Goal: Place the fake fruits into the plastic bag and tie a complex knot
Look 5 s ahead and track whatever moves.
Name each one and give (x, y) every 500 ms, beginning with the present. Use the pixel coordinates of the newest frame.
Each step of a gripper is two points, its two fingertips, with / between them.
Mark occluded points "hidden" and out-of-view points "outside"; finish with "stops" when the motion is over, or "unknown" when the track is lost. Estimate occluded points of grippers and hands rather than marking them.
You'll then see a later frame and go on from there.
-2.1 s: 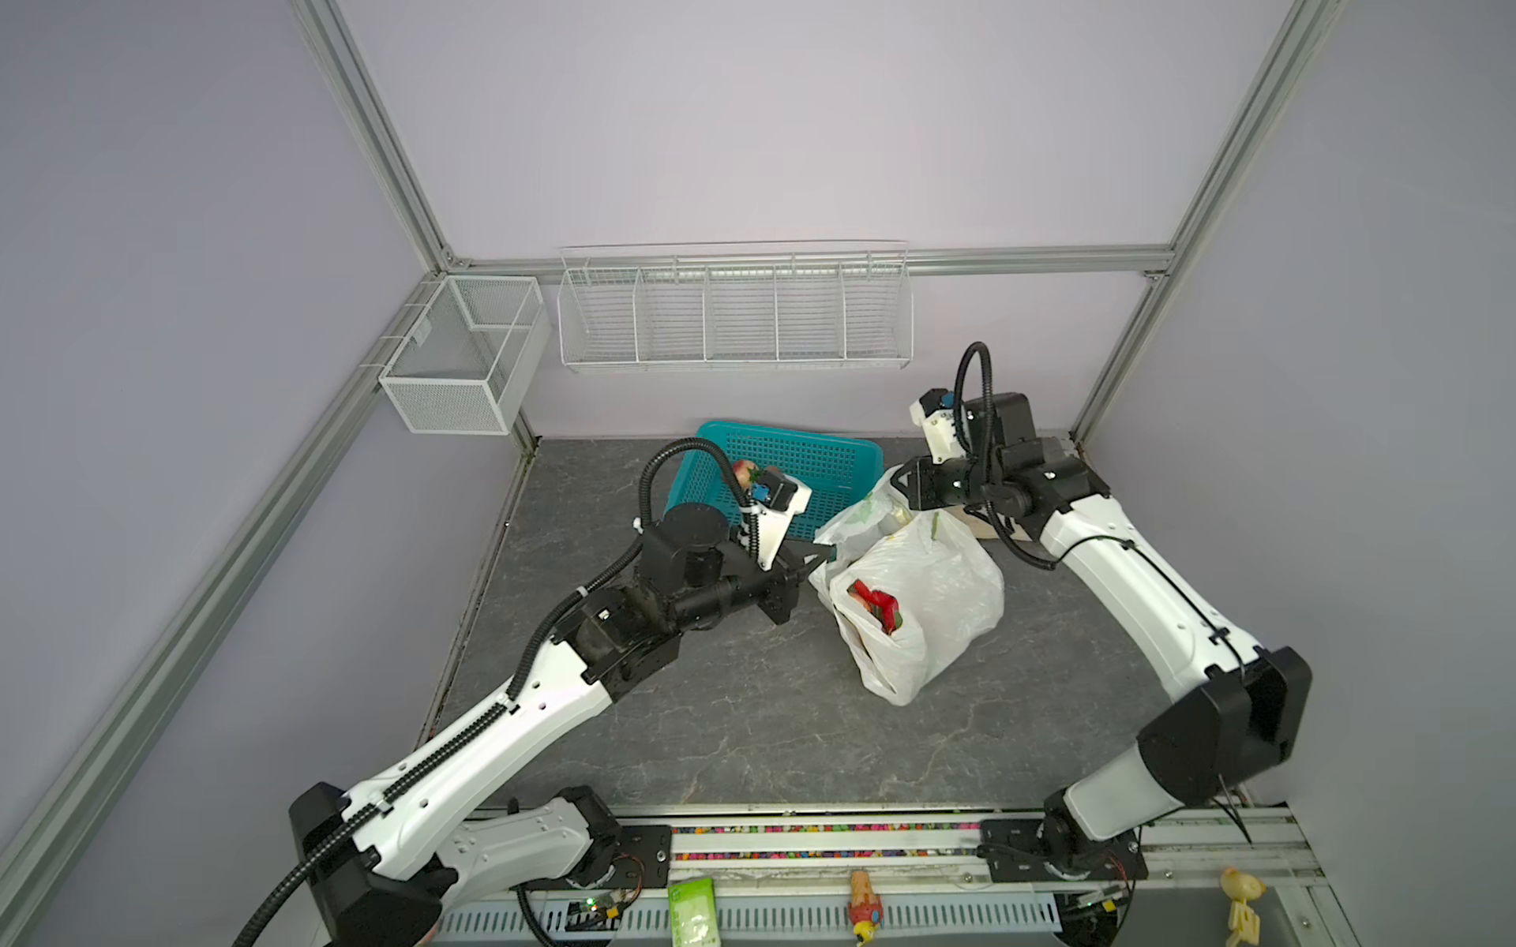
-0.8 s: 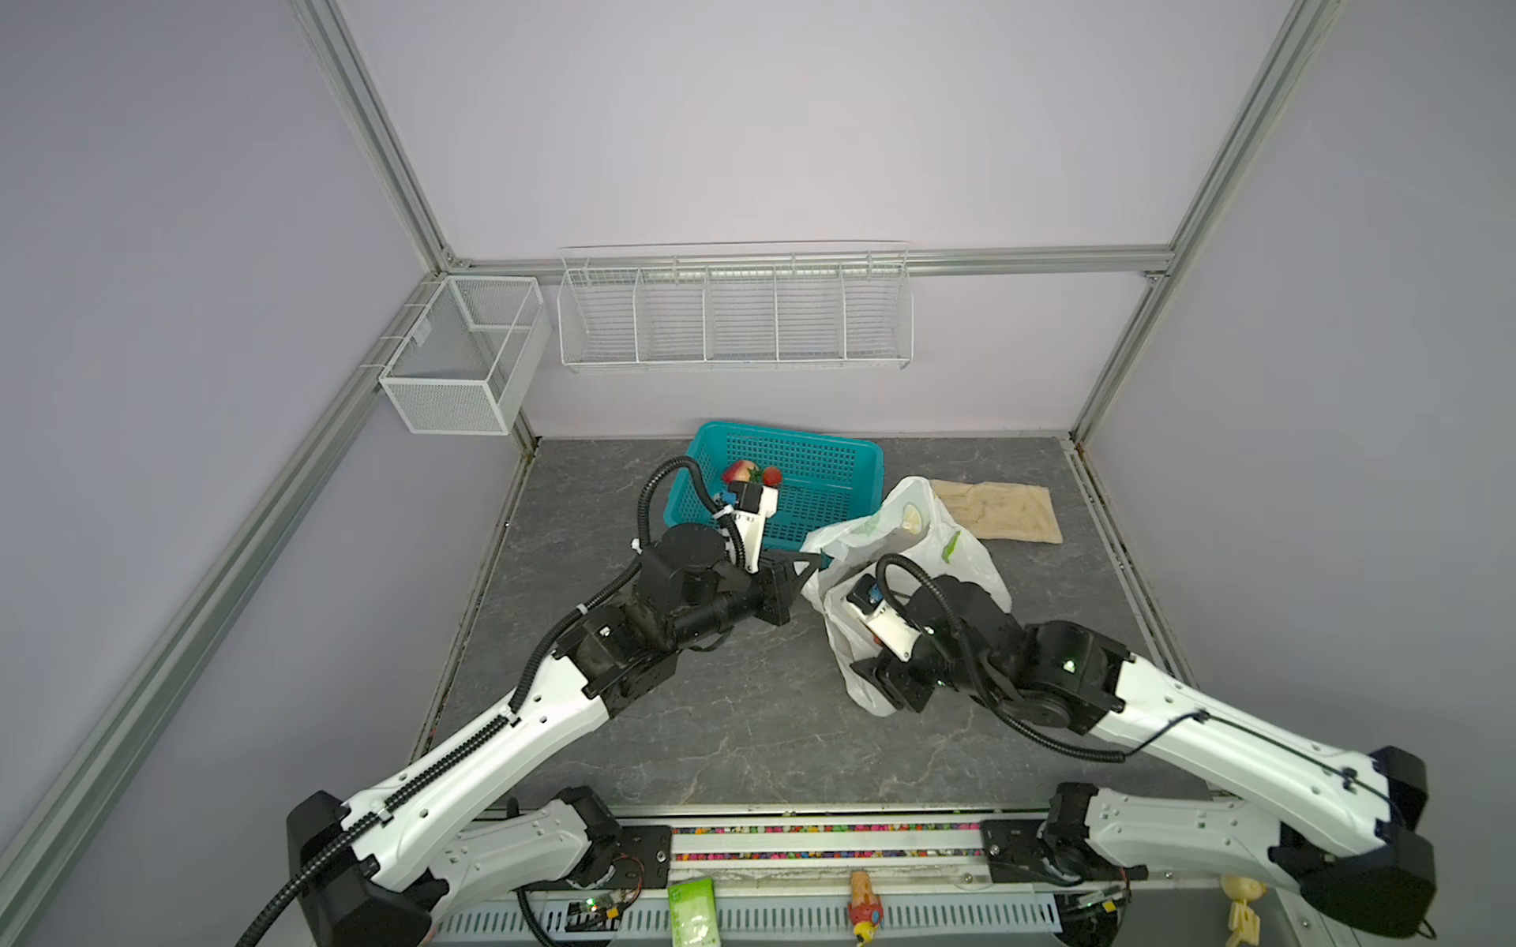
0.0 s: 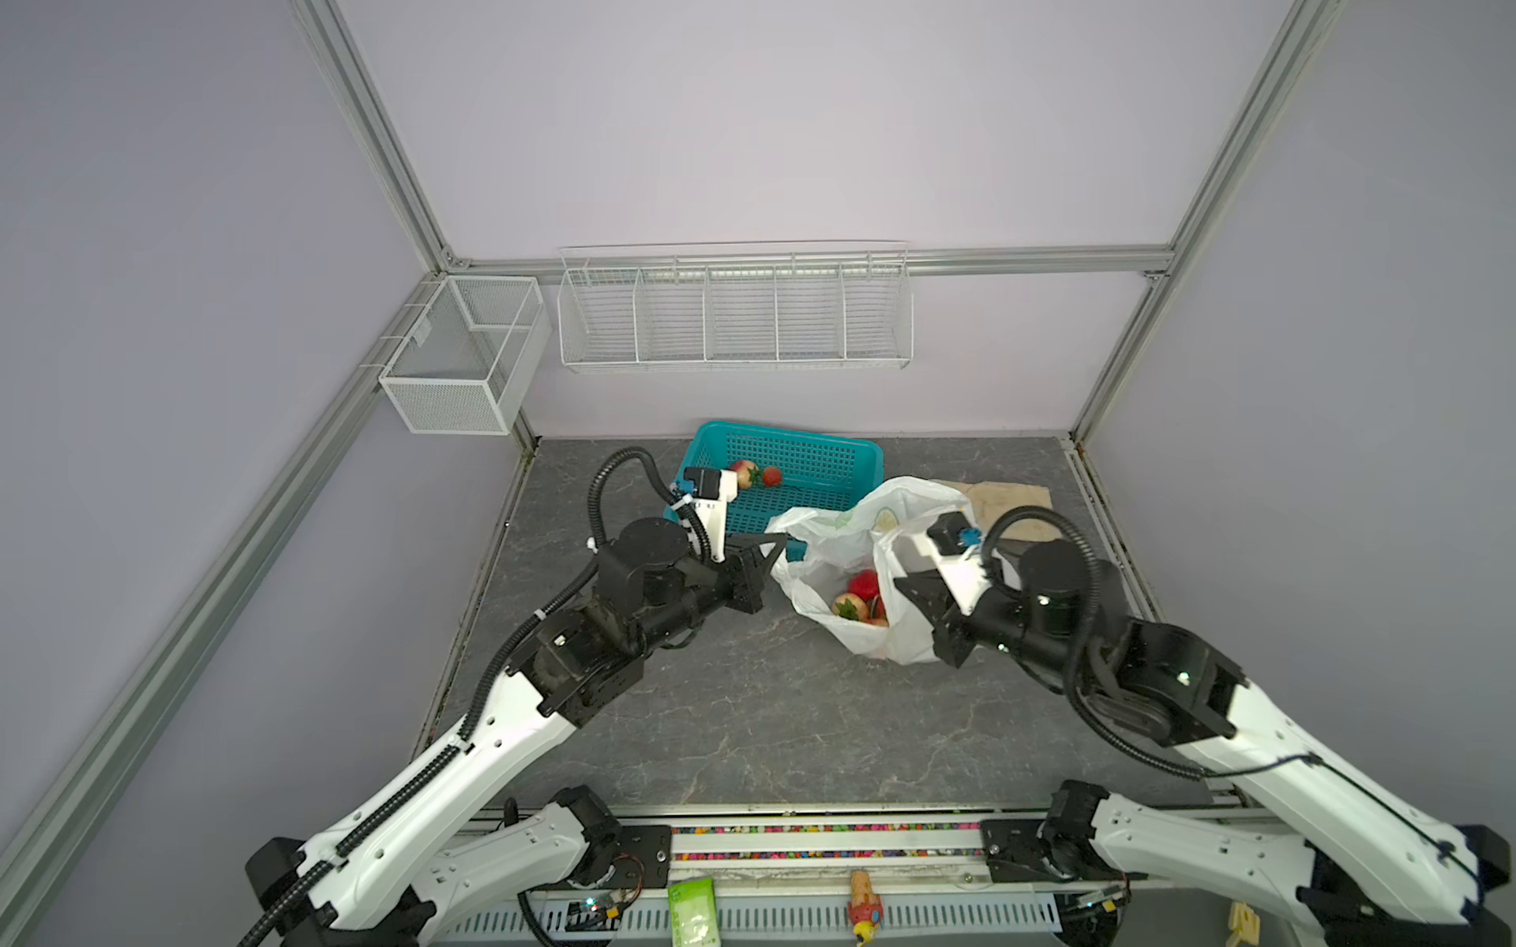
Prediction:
white plastic bag: (879, 571) (834, 611) (829, 597) (866, 592) (853, 566) (855, 576) (855, 585) (852, 590) (848, 590) (853, 590) (865, 592)
left gripper: (789, 535)/(787, 542) (715, 462)/(715, 469) (715, 478)/(713, 485) (756, 453)/(756, 462) (767, 434)/(767, 441) (756, 450)/(756, 458) (755, 460)/(755, 467) (753, 467)/(751, 476) (750, 473)/(749, 480) (756, 471)/(761, 490) (773, 469)/(793, 515)
right gripper: (893, 578)/(898, 585) (971, 500)/(974, 509) (950, 533)/(947, 542) (951, 536)/(951, 545) (959, 515)/(959, 524) (954, 490)/(956, 500) (932, 467)/(936, 481) (771, 569)/(776, 578) (758, 549)/(762, 558) (775, 551)/(775, 558) (798, 555)/(799, 562)

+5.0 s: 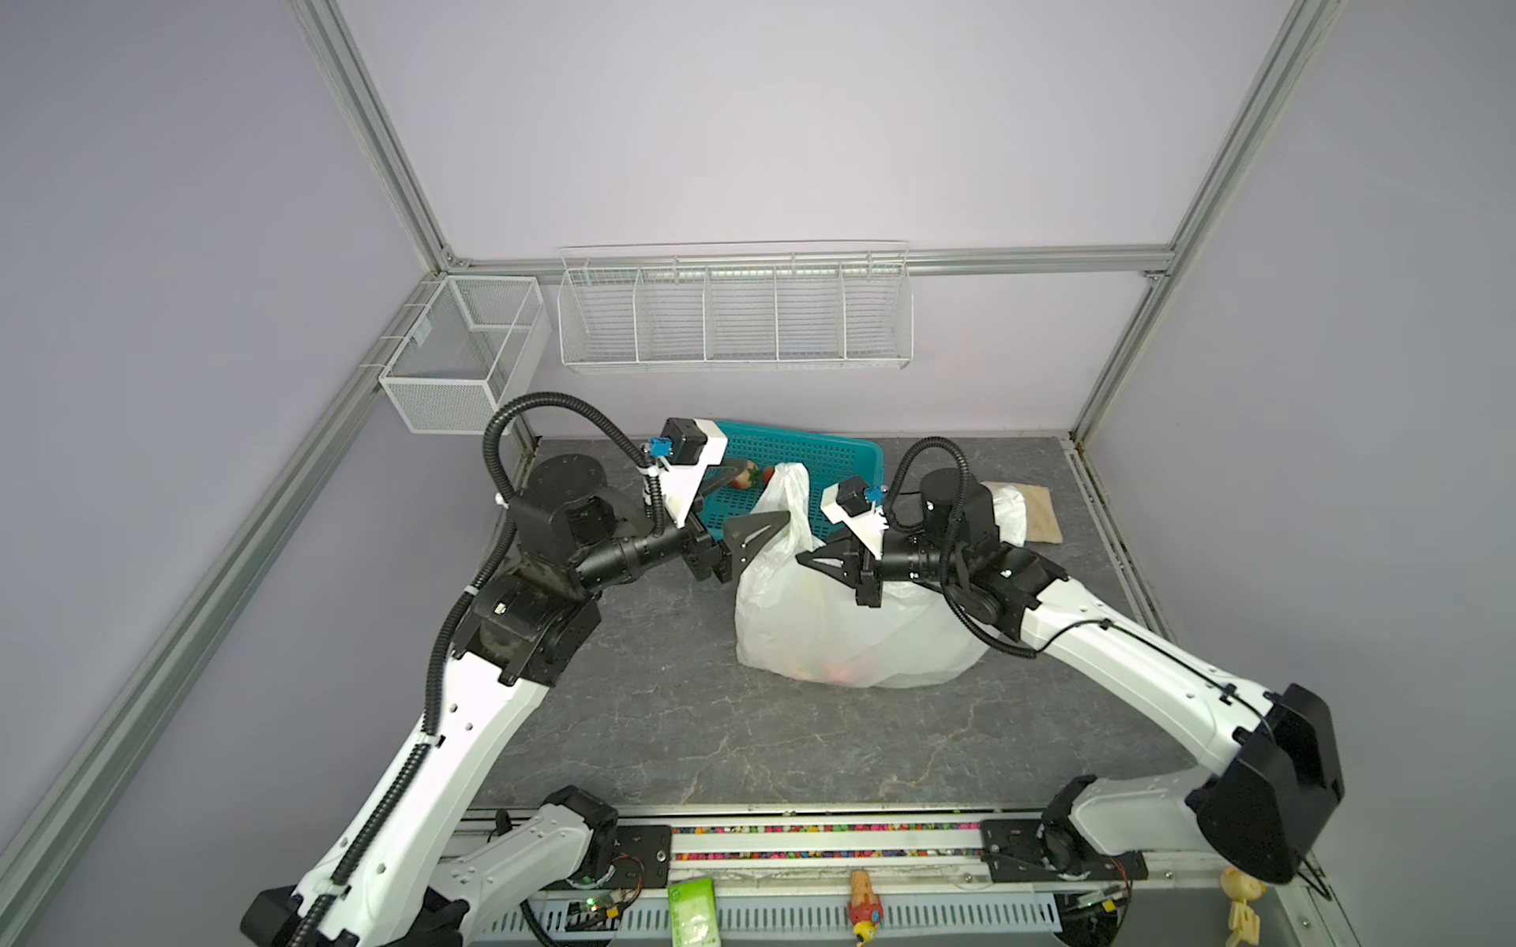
white plastic bag: (865, 592) (866, 597) (869, 599) (869, 606) (867, 604) (850, 606) (866, 607) (862, 611) (861, 611) (860, 611) (841, 620)
left gripper: (772, 471)/(791, 516) (788, 456)/(810, 497) (801, 473)/(803, 481) (779, 478)/(782, 485) (775, 476)/(777, 483) (774, 477)/(776, 485) (787, 485)/(789, 492) (789, 490)/(791, 497) (777, 489)/(779, 496) (765, 488)/(767, 495) (765, 495)/(767, 502)
right gripper: (798, 554)/(798, 561) (800, 565)/(802, 572) (805, 561)/(805, 568) (767, 571)/(767, 578) (744, 540)/(746, 549) (774, 552)/(778, 561) (794, 575)/(796, 582) (772, 597)/(775, 604) (762, 566)/(766, 572) (751, 535)/(758, 540) (770, 554)/(777, 556)

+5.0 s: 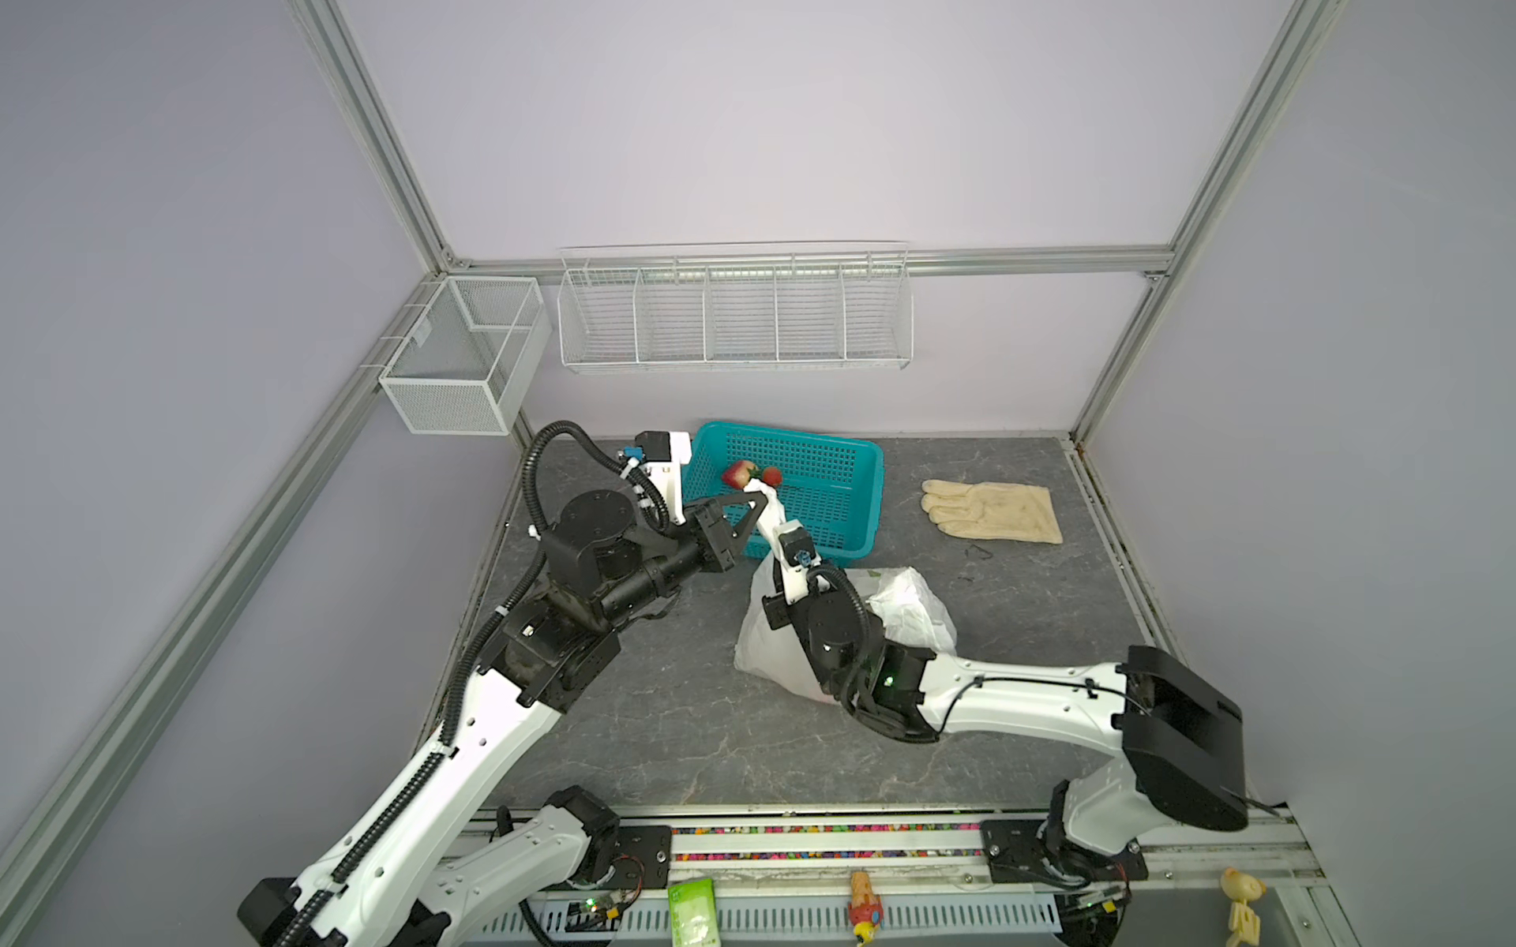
left gripper: (765, 495)/(767, 502) (760, 478)/(763, 485) (755, 470)/(757, 478) (750, 471)/(750, 479) (745, 473)/(746, 480) (737, 471)/(739, 478) (654, 476)/(715, 497) (872, 535)/(910, 568) (910, 504)/(921, 533) (892, 504)/(901, 517) (897, 518)/(903, 527)
right gripper: (770, 554)/(777, 556) (756, 563)/(760, 568) (769, 563)/(779, 575) (849, 576)/(864, 592) (920, 606)/(923, 617) (917, 606)/(914, 616) (900, 556)/(900, 563) (898, 549)/(902, 563) (898, 552)/(898, 561) (890, 541)/(884, 562) (890, 511)/(868, 551)

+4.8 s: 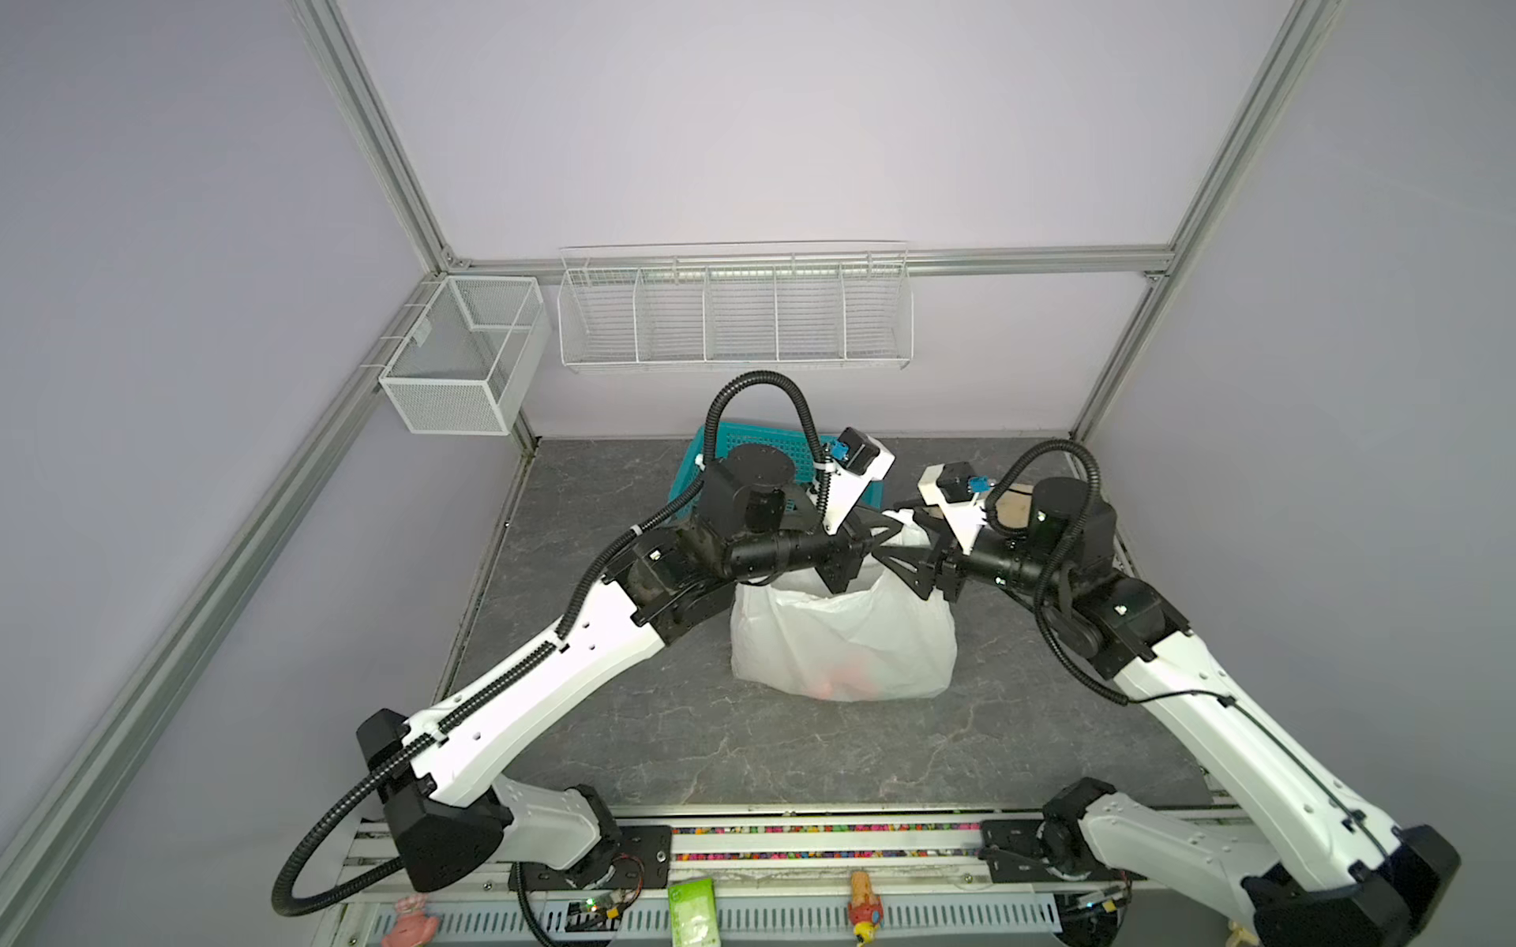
left gripper: (898, 518)/(905, 528) (897, 516)/(901, 524) (895, 514)/(898, 521) (893, 511)/(895, 521) (883, 502)/(885, 512) (876, 497)/(879, 507) (876, 497)/(879, 507) (876, 497)/(879, 507) (876, 497)/(879, 507) (876, 497)/(879, 507) (807, 508)/(839, 541)

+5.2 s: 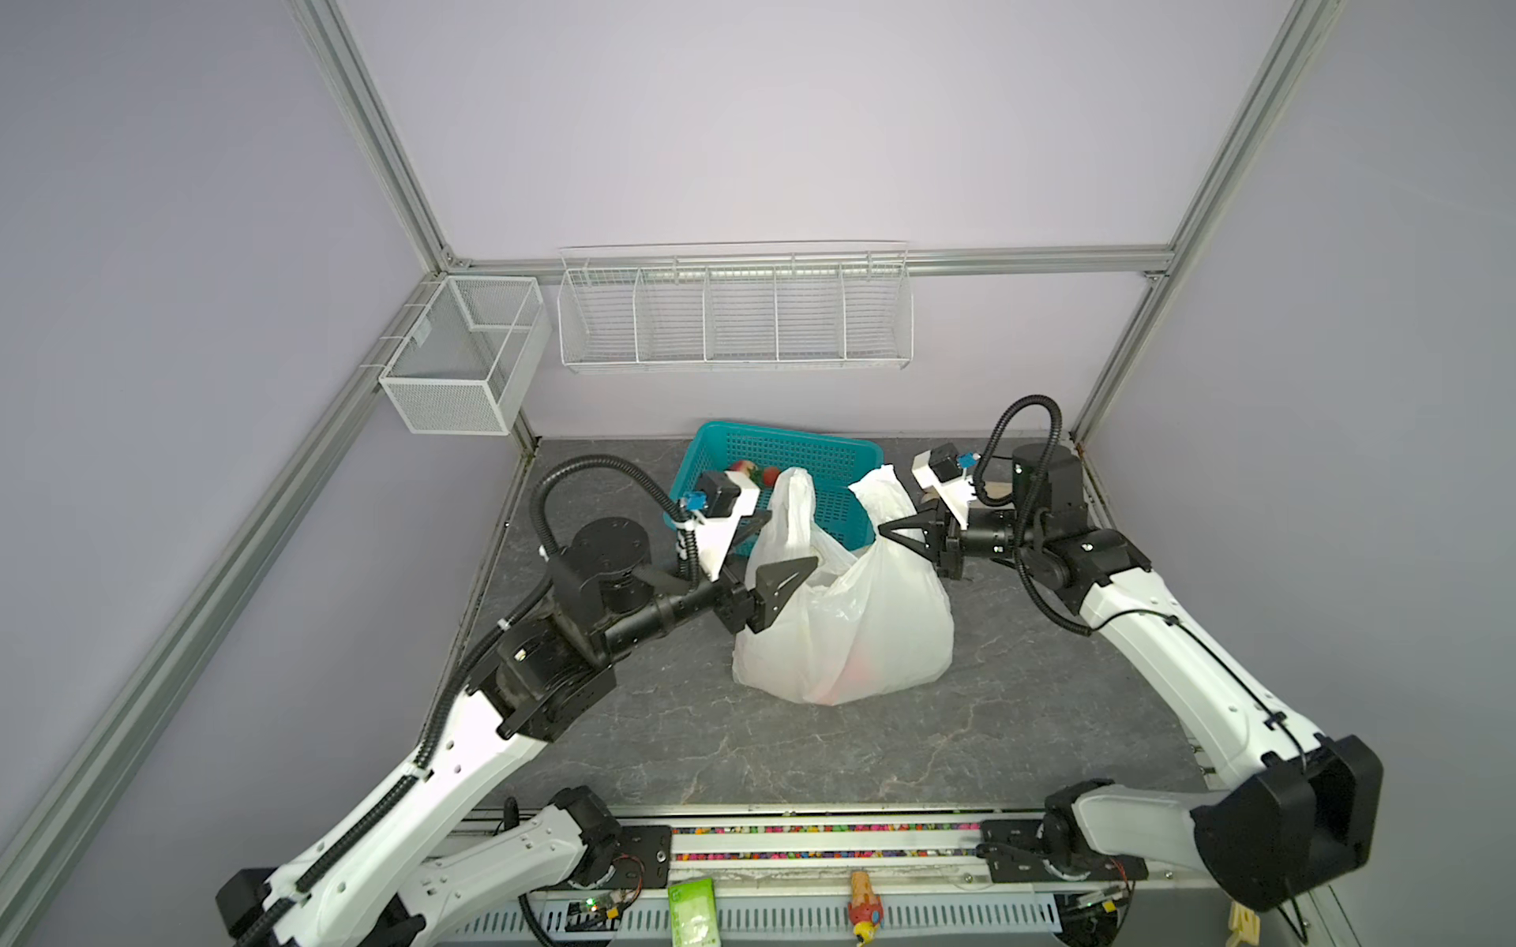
left gripper: (772, 514)/(820, 559) (767, 549)/(803, 578) (777, 523)/(808, 549) (805, 528)/(808, 535) (812, 542)/(815, 549) (848, 549)/(838, 568) (803, 537)/(819, 578) (803, 531)/(821, 571) (815, 527)/(830, 559) (829, 524)/(839, 550) (850, 528)/(855, 552)

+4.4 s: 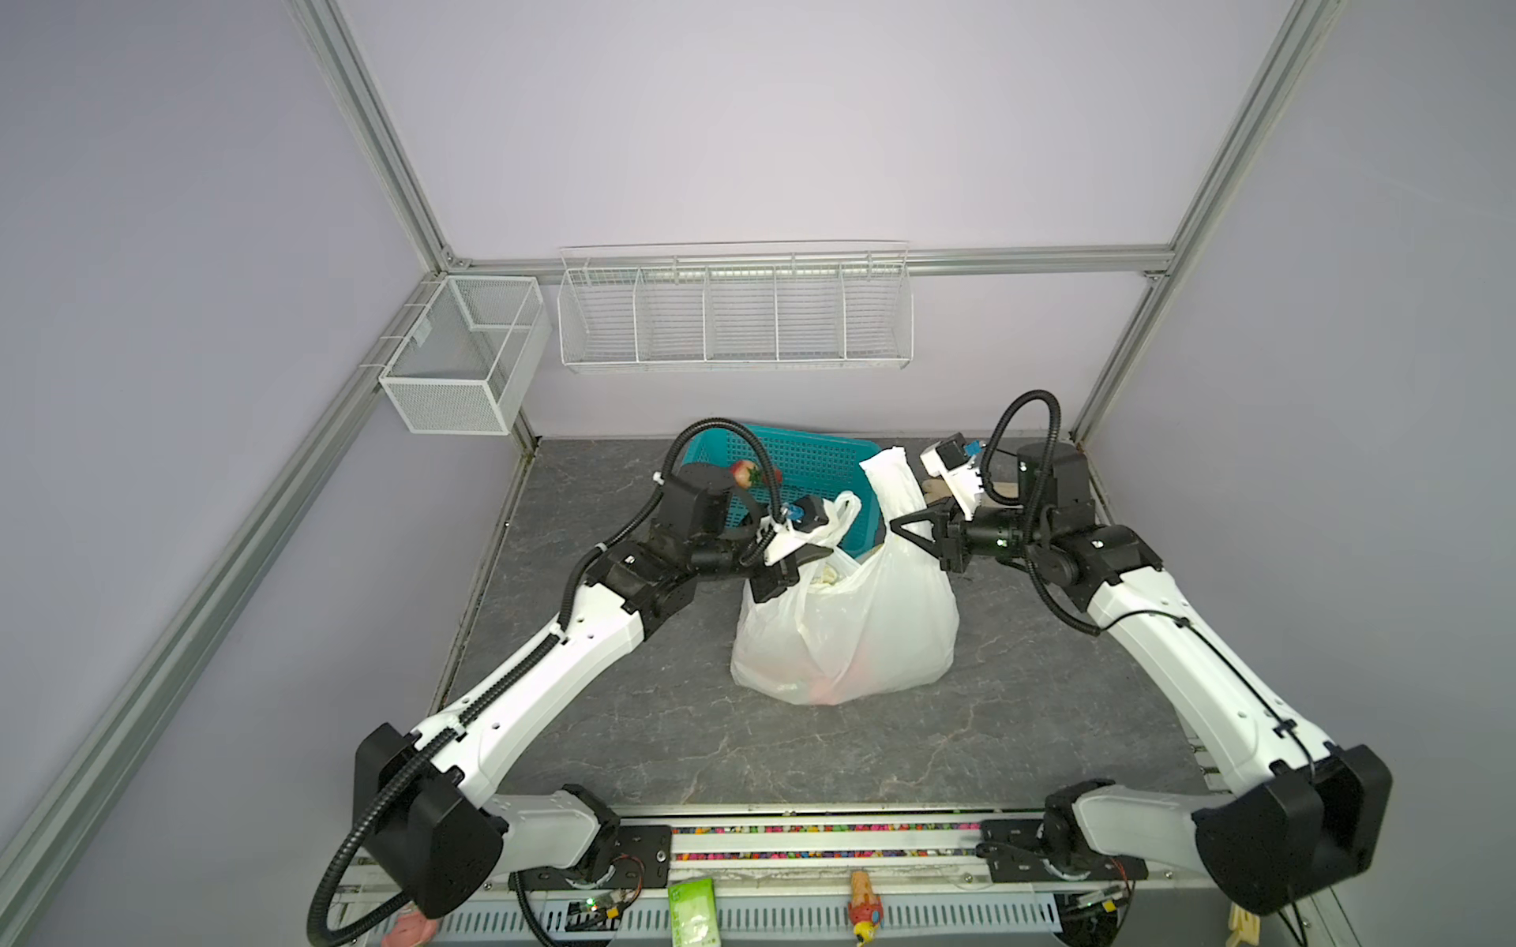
left gripper: (824, 523)/(836, 549) (846, 527)/(852, 552) (867, 531)/(868, 554) (888, 535)/(884, 556) (900, 528)/(894, 550) (896, 526)/(888, 547) (879, 504)/(884, 534) (875, 493)/(886, 523) (880, 498)/(887, 517) (885, 503)/(888, 512) (860, 542)/(863, 549)
right gripper: (891, 518)/(891, 528) (889, 530)/(889, 538) (888, 541)/(888, 548) (886, 552)/(886, 559) (886, 548)/(886, 555) (890, 541)/(890, 548) (890, 539)/(892, 546) (888, 539)/(890, 546) (888, 538)/(889, 546) (888, 538)/(888, 545) (901, 521)/(881, 538)

